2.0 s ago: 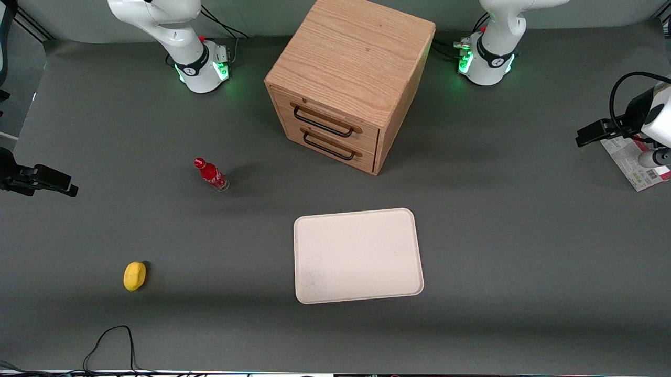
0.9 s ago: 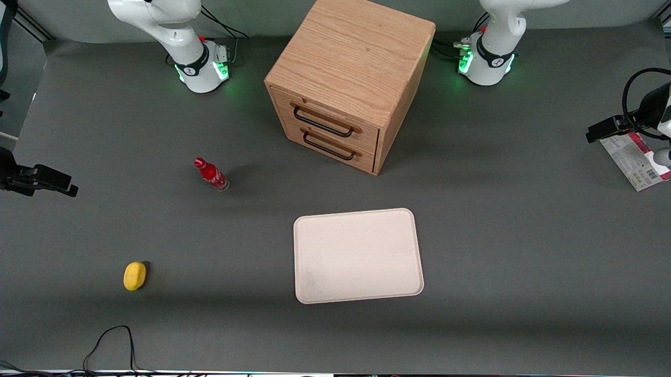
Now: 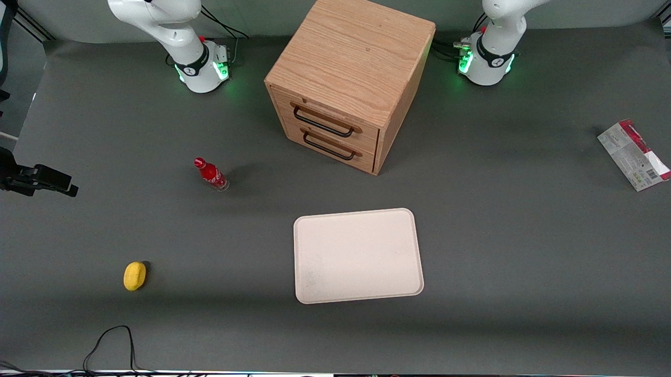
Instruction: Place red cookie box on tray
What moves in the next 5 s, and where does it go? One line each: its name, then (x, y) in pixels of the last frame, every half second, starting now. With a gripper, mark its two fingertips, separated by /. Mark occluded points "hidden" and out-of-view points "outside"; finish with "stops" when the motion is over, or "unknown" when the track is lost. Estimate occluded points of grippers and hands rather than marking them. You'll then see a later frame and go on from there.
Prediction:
red and white cookie box: (634, 155) (634, 155) (634, 155) (634, 155) (634, 155) (634, 155) (634, 155) (635, 154) (648, 139) (667, 108) (617, 128)
gripper: outside outside outside outside (643, 150)/(668, 138) (634, 156)/(658, 144) (634, 159)/(646, 152) (639, 156)/(640, 156) (663, 142)/(664, 142) outside (630, 129)/(631, 129)

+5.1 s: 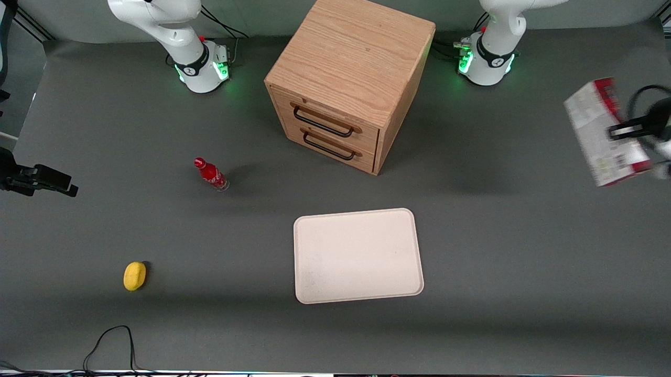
red and white cookie box: (608, 132) (470, 176) (413, 216) (405, 230) (403, 233) stops
gripper: (608, 135)/(609, 134) (473, 183)/(474, 183) (412, 221)/(413, 221) (404, 234)/(404, 234) (403, 236)/(404, 236) (398, 238)/(407, 237) (390, 240)/(420, 236) (419, 231)/(454, 225) (486, 186)/(525, 179) (579, 148)/(623, 141) (579, 139)/(622, 130)

